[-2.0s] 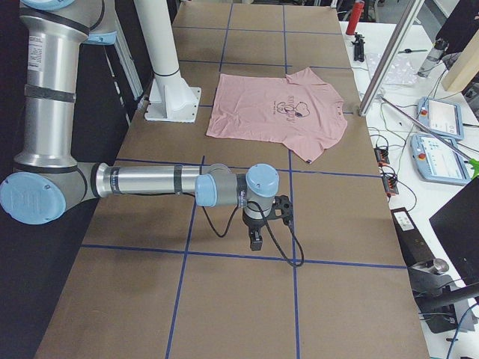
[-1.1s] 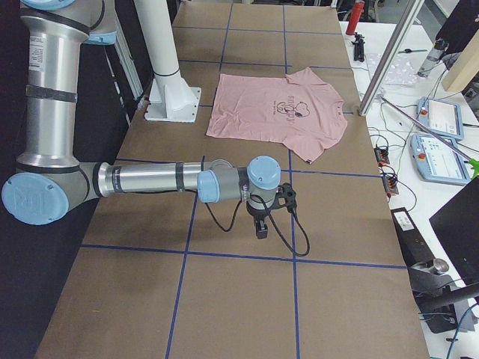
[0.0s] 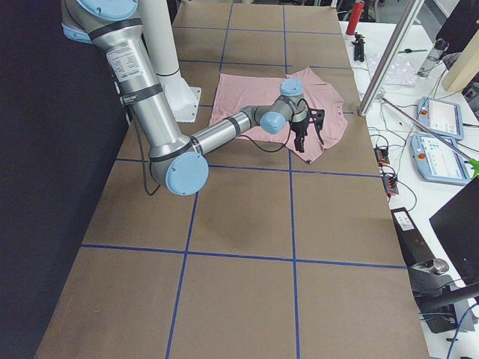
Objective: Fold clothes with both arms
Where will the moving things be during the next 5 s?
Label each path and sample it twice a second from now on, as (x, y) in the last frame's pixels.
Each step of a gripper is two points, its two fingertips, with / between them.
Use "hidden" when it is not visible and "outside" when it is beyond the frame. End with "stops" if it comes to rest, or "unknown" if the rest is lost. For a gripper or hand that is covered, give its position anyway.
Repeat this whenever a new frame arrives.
robot's right gripper: (303, 136)/(301, 153) (315, 149)/(311, 161) (316, 156)/(313, 166) (315, 157)/(312, 167) (314, 156)/(311, 166) (314, 156)/(311, 165) (313, 156)/(311, 165) (310, 160)/(309, 162) (309, 150)/(309, 150) (311, 131)/(311, 132) (316, 127)/(315, 128)

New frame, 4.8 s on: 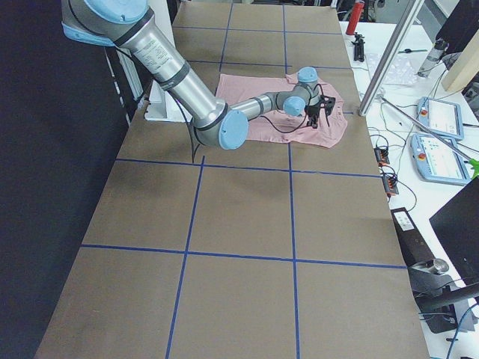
robot's left gripper: outside outside outside (287, 14)/(286, 17) (303, 37)/(302, 42) (309, 60)/(308, 66) (308, 67)/(307, 72) (308, 70)/(308, 71) (311, 71)/(311, 71) (307, 82)/(307, 82) (308, 90)/(308, 90)
robot's right gripper: (315, 128)/(315, 128) (317, 118)/(314, 125) (301, 102)/(296, 117) (281, 97)/(274, 113) (271, 98)/(265, 114) (269, 100)/(263, 116) stops

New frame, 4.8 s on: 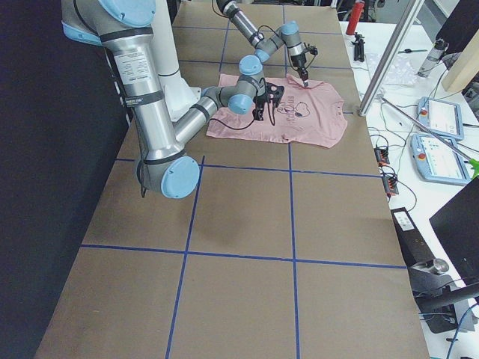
robot's left gripper: (307, 88)/(307, 88) (311, 90)/(311, 90) (310, 88)/(312, 89) (294, 84)/(296, 85) (282, 85)/(284, 86) (280, 85)/(283, 86) (280, 85)/(283, 86) (280, 85)/(283, 86) (271, 75)/(274, 76) (250, 58)/(254, 60) (234, 66)/(238, 69)
robot's right gripper: (269, 104)/(262, 120) (269, 104)/(262, 120) (268, 104)/(261, 120) (253, 103)/(243, 117) (227, 114)/(217, 125) (215, 123)/(204, 133) (213, 128)/(202, 138) (210, 133)/(207, 135) (208, 133)/(208, 133) (208, 132)/(208, 132) (208, 129)/(208, 129)

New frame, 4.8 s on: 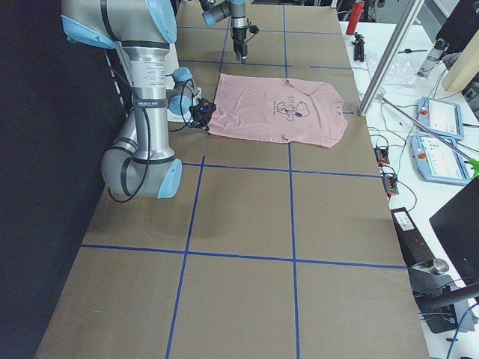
pink T-shirt: (278, 110) (278, 110) (278, 110) (278, 110) (278, 110) (276, 110) (275, 109) (273, 109) (283, 110) (293, 110) (298, 110)
robot's left gripper: (238, 63)/(242, 66) (229, 69)/(233, 73) (226, 71)/(230, 75) (222, 74)/(225, 78) (221, 76)/(222, 78) (221, 75)/(221, 75) (215, 69)/(215, 69) (218, 63)/(218, 63) (258, 65)/(258, 65) (293, 63)/(293, 63) (309, 68)/(309, 68)
robot's right gripper: (208, 130)/(208, 130) (209, 127)/(208, 128) (209, 126)/(209, 126) (210, 125)/(210, 126) (211, 125)/(211, 125) (212, 126)/(212, 126) (207, 123)/(207, 123) (214, 115)/(214, 115) (258, 118)/(258, 118) (303, 129)/(303, 129) (323, 136)/(323, 137)

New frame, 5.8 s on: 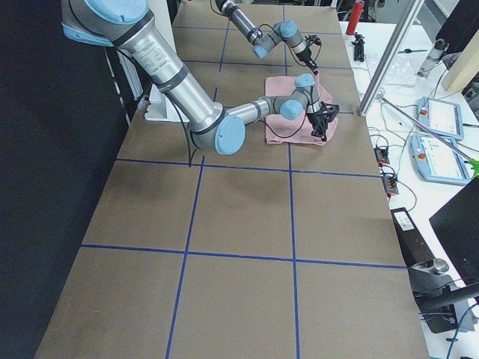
pink T-shirt: (299, 111) (300, 110) (300, 110) (300, 110) (300, 110) (300, 110) (300, 110) (300, 110) (294, 111) (276, 113) (257, 116)
robot's left gripper: (316, 75)/(316, 75) (314, 74)/(314, 75) (314, 74)/(314, 74) (310, 72)/(311, 74) (307, 70)/(308, 71) (307, 69)/(308, 70) (309, 61)/(311, 62) (310, 60)/(311, 60) (310, 59)/(312, 59) (309, 58)/(311, 58) (301, 58)/(304, 58)
robot's right gripper: (325, 140)/(324, 140) (324, 138)/(324, 138) (326, 135)/(323, 139) (318, 123)/(311, 136) (286, 124)/(277, 139) (276, 132)/(267, 143) (276, 131)/(268, 142) (276, 134)/(269, 143) (275, 134)/(273, 136) (262, 123)/(262, 124) (210, 107)/(209, 108)

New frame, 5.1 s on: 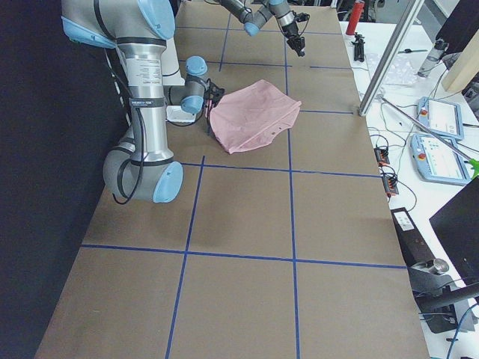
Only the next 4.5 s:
pink T-shirt: (253, 117) (240, 119) (227, 121) (224, 121) (224, 121) (224, 121) (224, 121) (224, 121) (224, 121) (228, 120)
robot's left gripper: (299, 58)/(302, 58) (285, 61)/(288, 61) (270, 66)/(274, 67) (243, 77)/(247, 80) (234, 81)/(238, 85) (234, 83)/(238, 87) (236, 83)/(239, 87) (237, 83)/(239, 86) (240, 84)/(240, 84) (247, 81)/(247, 81)
robot's right gripper: (198, 105)/(198, 105) (180, 114)/(177, 118) (200, 109)/(190, 123) (239, 107)/(227, 122) (244, 107)/(233, 123) (247, 105)/(236, 121) (247, 107)/(236, 123) stops

